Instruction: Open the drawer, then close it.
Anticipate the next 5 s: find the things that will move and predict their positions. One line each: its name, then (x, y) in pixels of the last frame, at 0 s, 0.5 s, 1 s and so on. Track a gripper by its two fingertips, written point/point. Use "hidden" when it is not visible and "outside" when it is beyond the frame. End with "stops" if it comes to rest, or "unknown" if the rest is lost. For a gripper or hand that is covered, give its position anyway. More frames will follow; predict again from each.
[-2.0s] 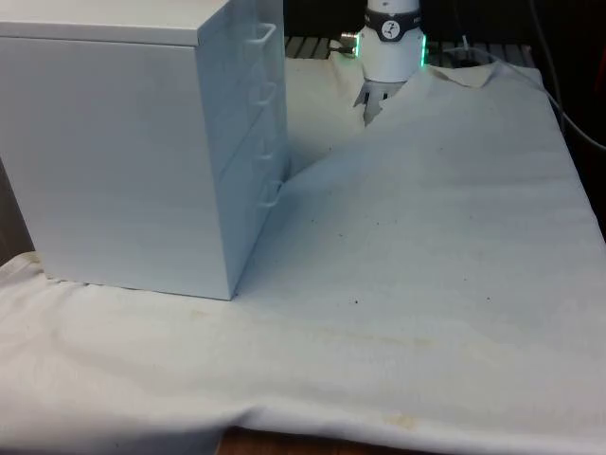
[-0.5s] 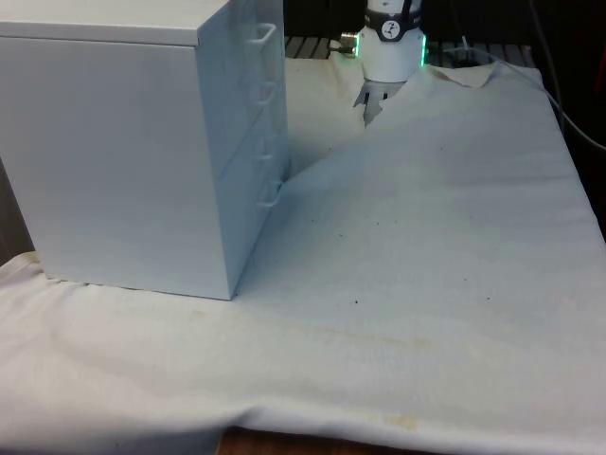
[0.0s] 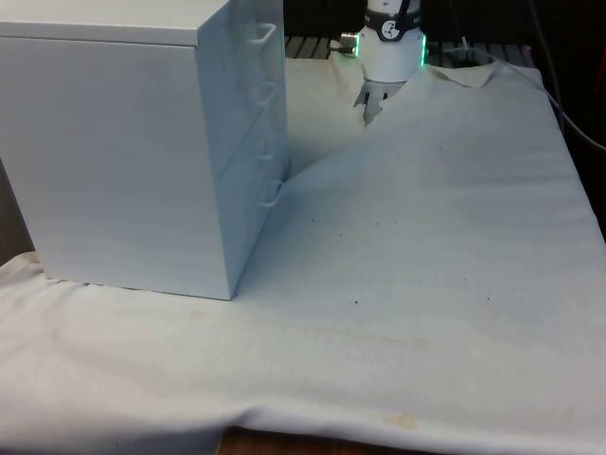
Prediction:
white drawer with handle: (157, 40) (157, 40) (157, 40) (157, 40) (157, 40) (157, 40) (163, 40) (170, 41) (179, 42) (203, 44) (230, 46)
black robot gripper: (335, 0)/(398, 26) (326, 0)/(389, 35) (302, 4)/(367, 45) (267, 19)/(334, 58) (252, 25)/(319, 65) (251, 30)/(317, 72) (261, 36)/(308, 67) (273, 41)/(296, 60) (284, 45)/(289, 54) (308, 43)/(312, 52) (334, 45)/(338, 54)

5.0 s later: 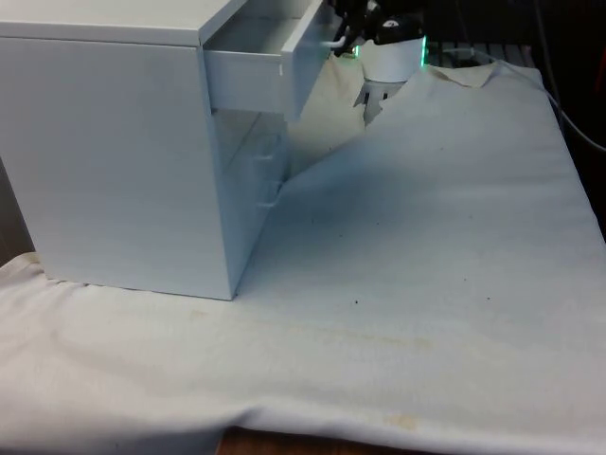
white drawer with handle: (230, 46) (253, 48) (275, 50) (296, 51) (302, 55) (300, 67) (298, 76) stops
black robot gripper: (334, 45)/(338, 54) (357, 49)/(361, 58) (380, 52)/(383, 61) (401, 54)/(403, 64) (401, 47)/(417, 70) (395, 37)/(436, 82) (402, 40)/(452, 92) (413, 52)/(462, 108) (414, 59)/(463, 115) (411, 67)/(455, 115) (415, 82)/(442, 110)

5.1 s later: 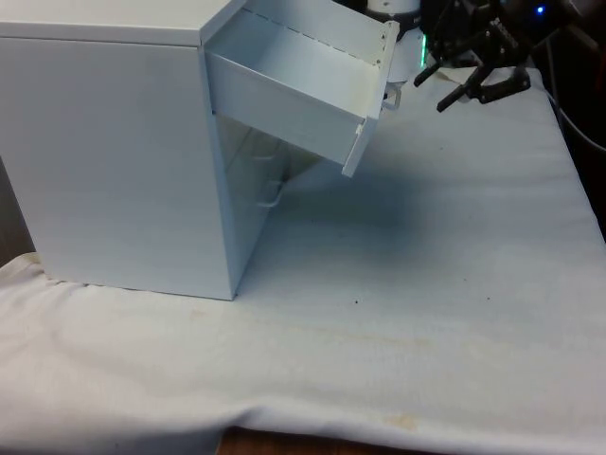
white drawer with handle: (298, 76) (297, 77) (297, 75) (275, 64) (252, 55) (230, 50) (204, 46) (177, 42) (162, 40) stops
black robot gripper: (416, 84)/(439, 109) (400, 95)/(407, 103) (384, 93)/(388, 97) (366, 75)/(370, 79) (346, 60)/(351, 64) (324, 49)/(329, 53) (298, 42)/(303, 45) (271, 37)/(276, 40) (254, 35)/(259, 38) (256, 33)/(261, 37) (262, 25)/(267, 29)

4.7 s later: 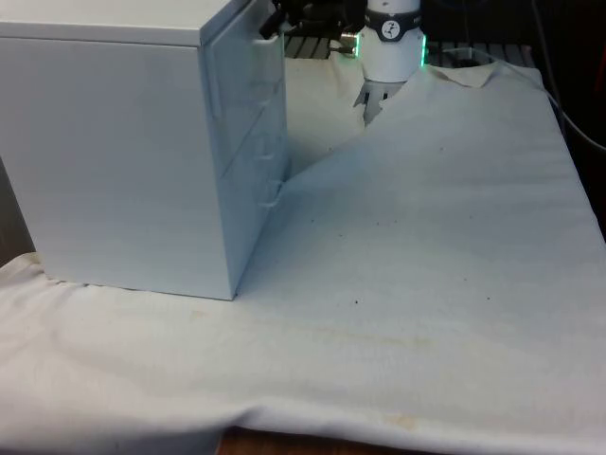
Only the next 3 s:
black robot gripper: (260, 32)/(265, 37) (264, 20)/(268, 24) (271, 8)/(276, 13) (292, 15)/(298, 20) (318, 33)/(323, 38) (344, 51)/(350, 56) (354, 53)/(383, 77)

